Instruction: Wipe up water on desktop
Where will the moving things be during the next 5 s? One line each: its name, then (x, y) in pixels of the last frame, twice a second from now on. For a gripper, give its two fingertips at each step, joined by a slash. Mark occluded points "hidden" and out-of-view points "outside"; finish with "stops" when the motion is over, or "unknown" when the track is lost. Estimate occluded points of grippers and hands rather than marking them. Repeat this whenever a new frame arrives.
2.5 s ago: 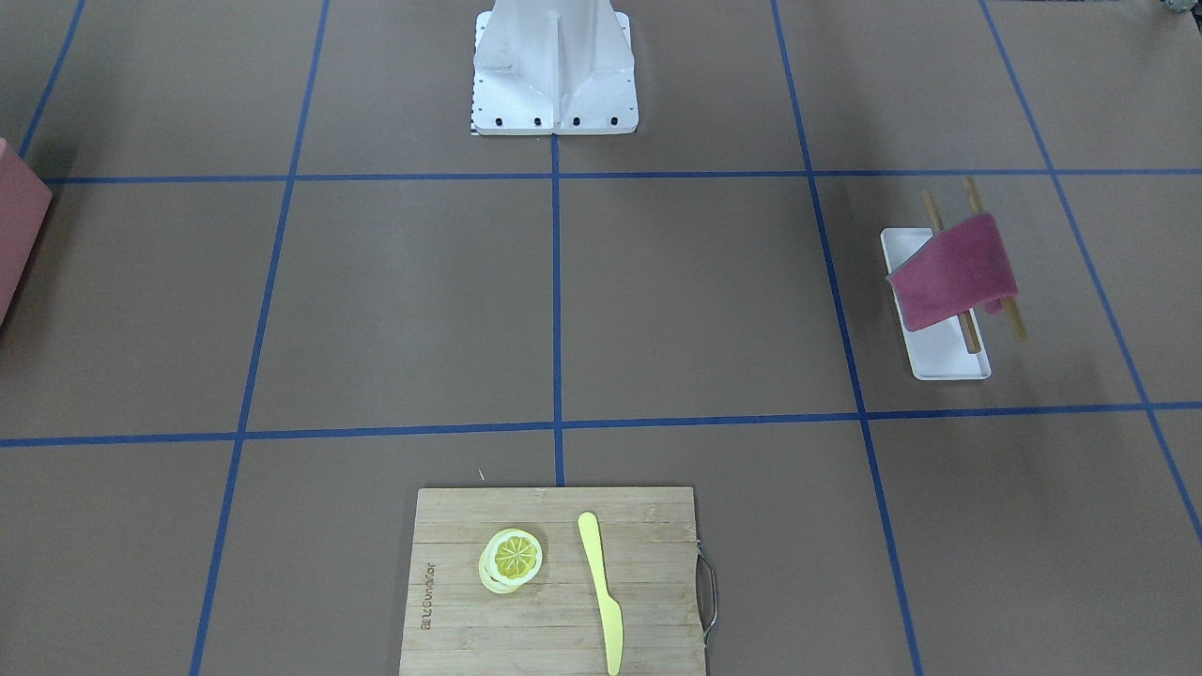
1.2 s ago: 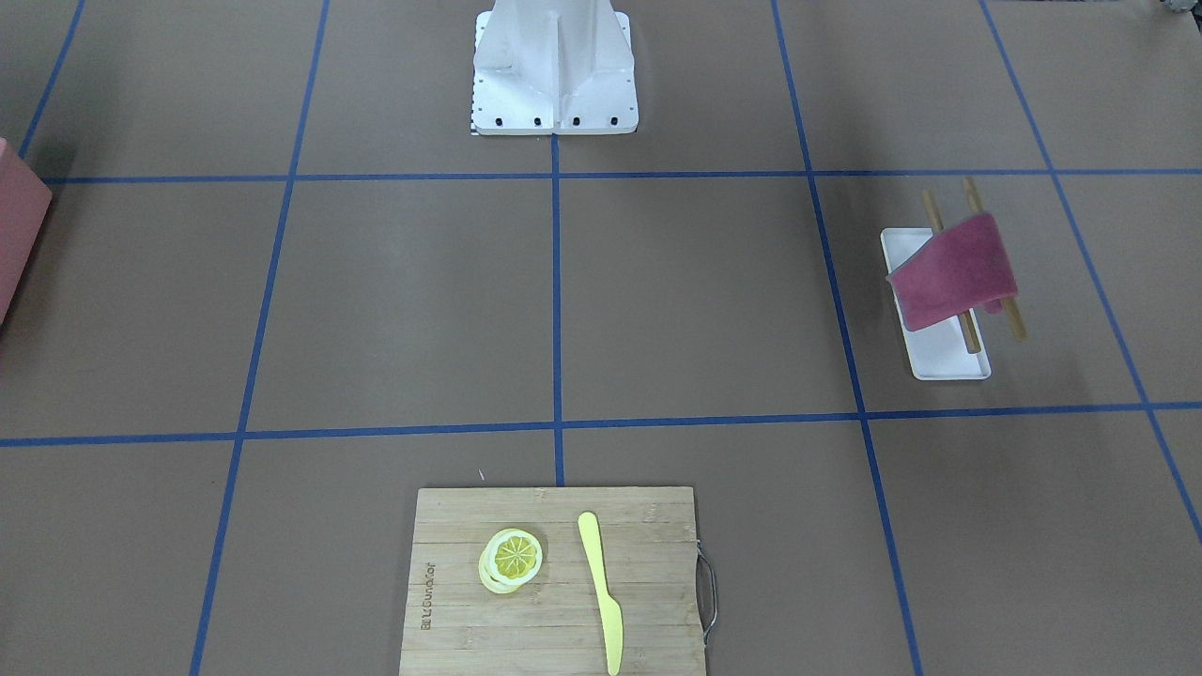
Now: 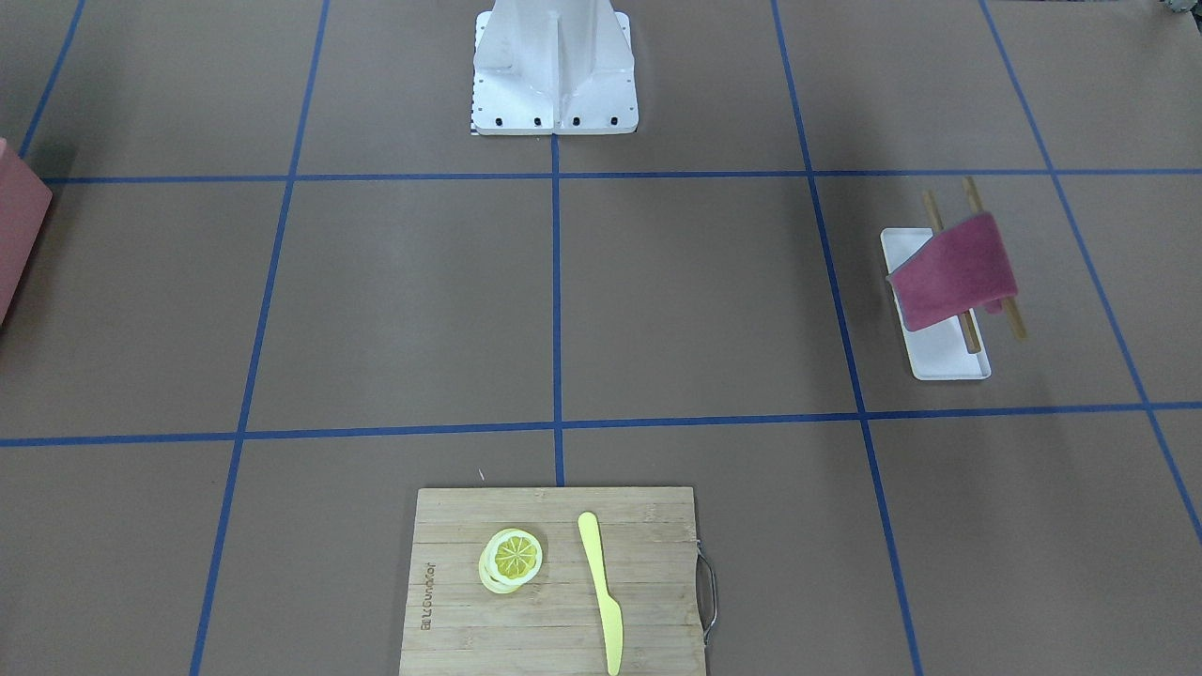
robot's left gripper: outside outside outside/(1191, 208) (1177, 237)/(1117, 224) (1092, 243)/(1037, 234) (1067, 256)/(1010, 248) (1018, 256)/(964, 250) (1006, 256)/(956, 252) (1014, 259)/(968, 256) (1003, 260)/(982, 259) (1000, 260)/(996, 260)

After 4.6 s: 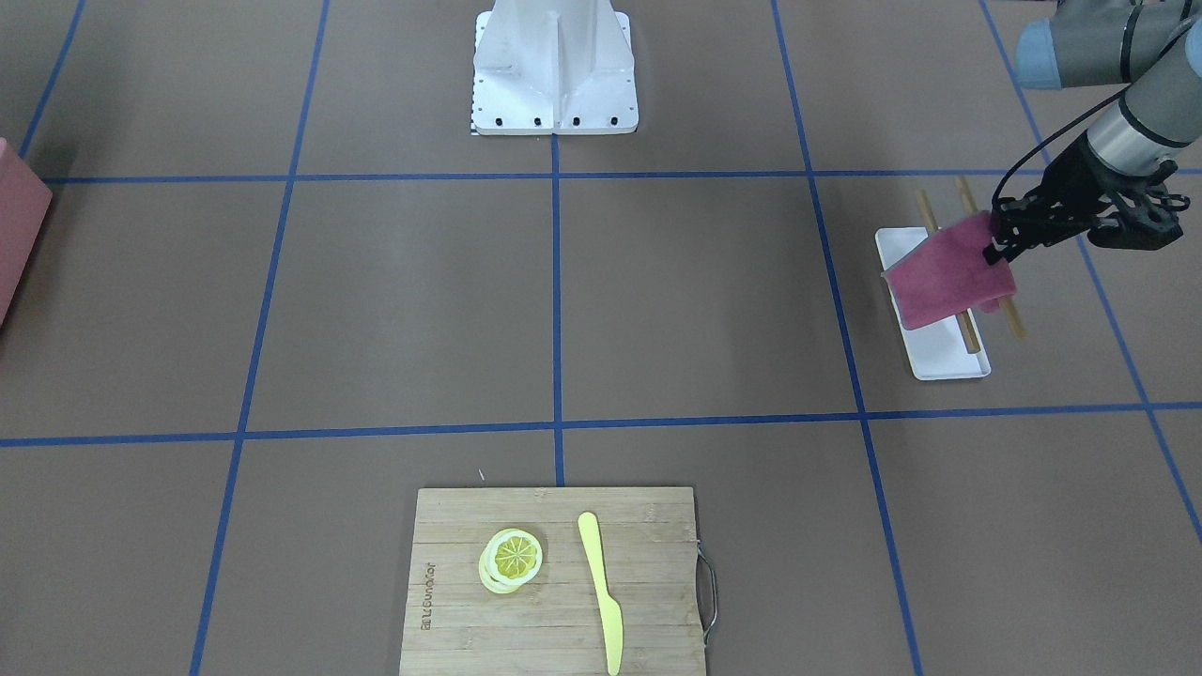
pink cloth: (948, 272) (960, 272) (905, 263) (796, 246) (664, 234) (514, 241) (459, 249) (404, 257) (375, 263) (367, 260) (355, 252)
robot's left gripper: (997, 260)/(987, 260) (1004, 260)/(1002, 260) (1007, 250)/(1004, 249) (907, 234)/(905, 234) (677, 204)/(674, 204) (488, 205)/(485, 205) (404, 190)/(401, 190) (364, 215)/(361, 216) (363, 227)/(360, 228) (359, 231)/(356, 232) (350, 219)/(347, 220)
robot's right gripper: outside outside outside outside (41, 187)/outside (172, 167)/(108, 219) (256, 148)/(197, 210) (309, 134)/(253, 201) (320, 120)/(267, 190) (333, 130)/(278, 198) (349, 149)/(292, 213)

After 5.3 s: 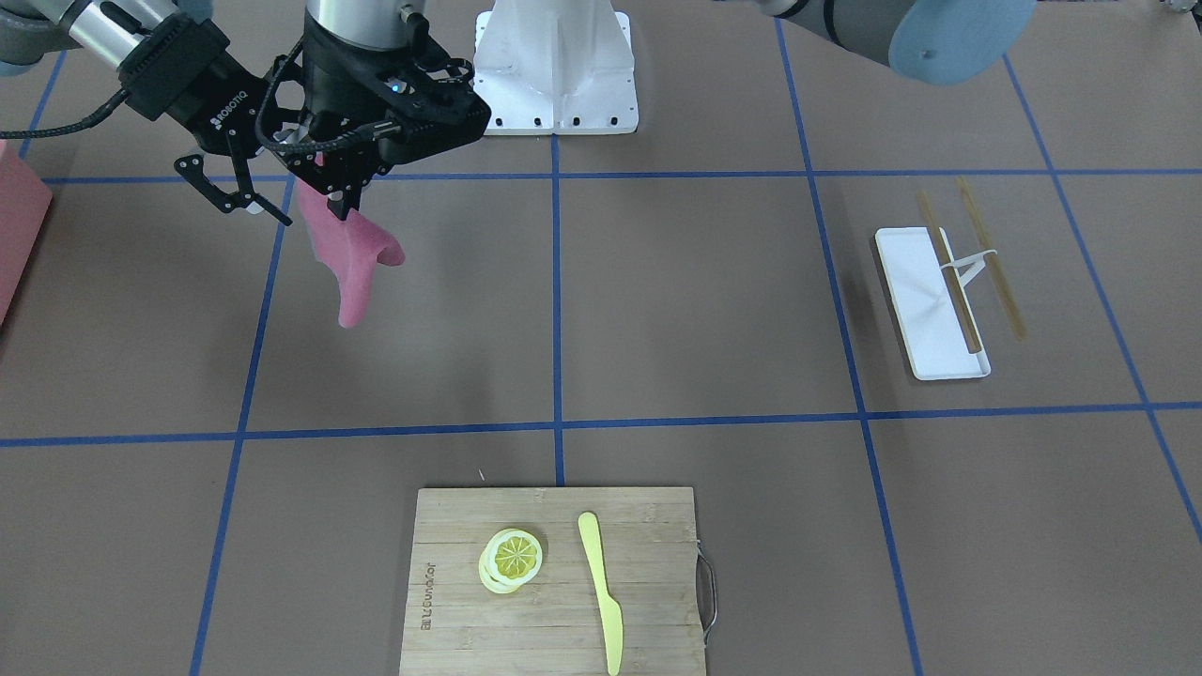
pink cloth: (347, 246) (345, 238) (342, 230) (334, 224) (283, 229) (232, 234) (216, 248) (209, 264) (202, 280) (255, 270) (315, 258)
robot's left gripper: (344, 214)/(342, 215) (335, 200)/(332, 201) (330, 193)/(327, 193) (328, 194)/(325, 195) (350, 183)/(309, 193) (439, 179)/(374, 195) (557, 199)/(503, 215) (669, 220)/(618, 232) (821, 214)/(765, 223) (931, 224)/(870, 231) (1000, 222)/(937, 228)
robot's right gripper: (352, 162)/(292, 223) (349, 171)/(289, 229) (345, 186)/(310, 221) (331, 202)/(329, 204) (328, 202)/(326, 204) (253, 212)/(251, 214) (69, 217)/(67, 218) (72, 246)/(69, 247) (201, 252)/(199, 253) (346, 236)/(344, 237) (437, 215)/(434, 215)

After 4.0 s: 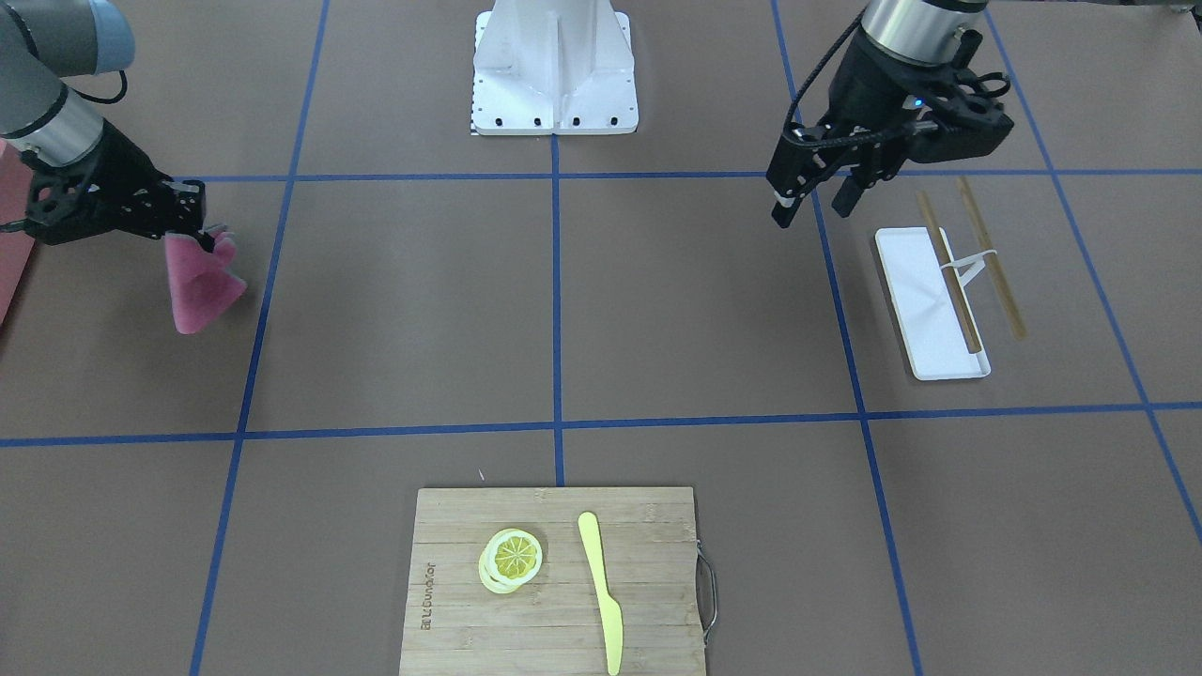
pink cloth: (201, 282) (261, 269) (321, 257) (357, 247) (206, 251) (282, 244) (340, 240) (371, 239) (280, 238) (160, 237) hidden
robot's left gripper: (833, 214)/(777, 223) (935, 224)/(874, 230) (1007, 221)/(944, 227) (1043, 215)/(977, 220) (1047, 213)/(981, 218) (1063, 210)/(997, 215) (1145, 207)/(1073, 208) (1175, 200)/(1095, 196) stops
robot's right gripper: (212, 251)/(210, 252) (361, 235)/(359, 235) (433, 214)/(431, 215) (325, 226)/(323, 226) (208, 221)/(205, 221) (293, 221)/(291, 222) (446, 201)/(444, 200) (428, 209)/(426, 209) (268, 212)/(265, 212) (156, 203)/(154, 203) outside

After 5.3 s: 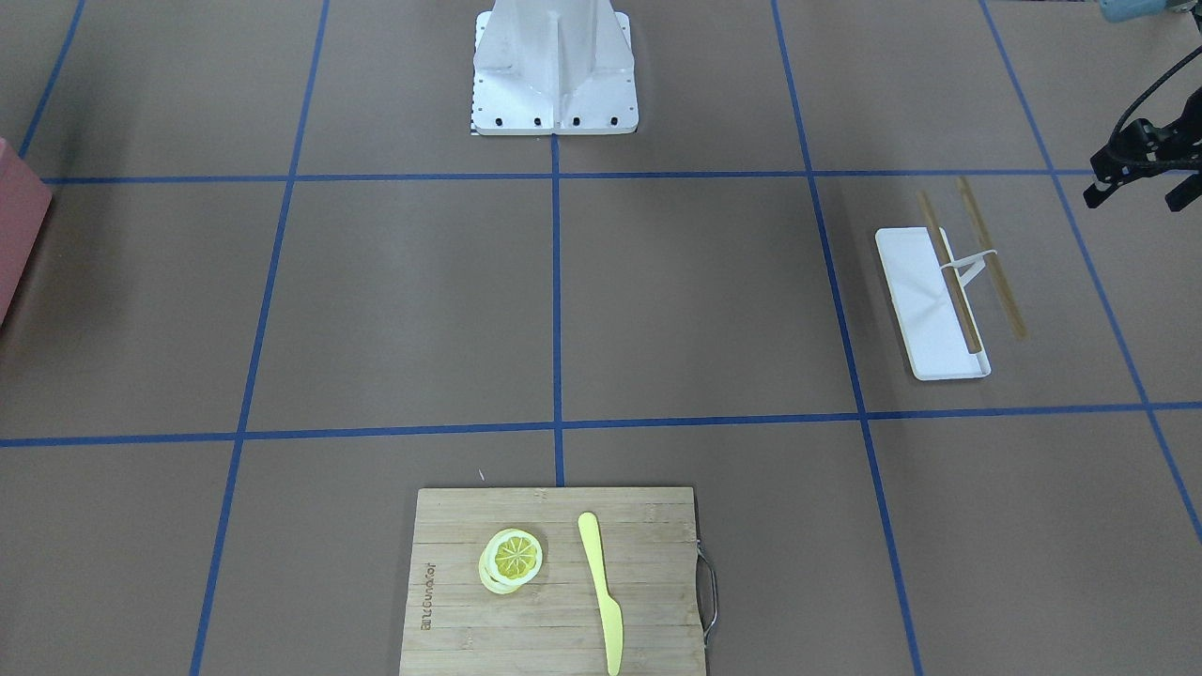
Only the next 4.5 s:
robot's left gripper: (1167, 206)/(1091, 203) (1168, 211)/(1091, 207) (1170, 212)/(1095, 210) outside/(1170, 209) outside outside outside outside stops

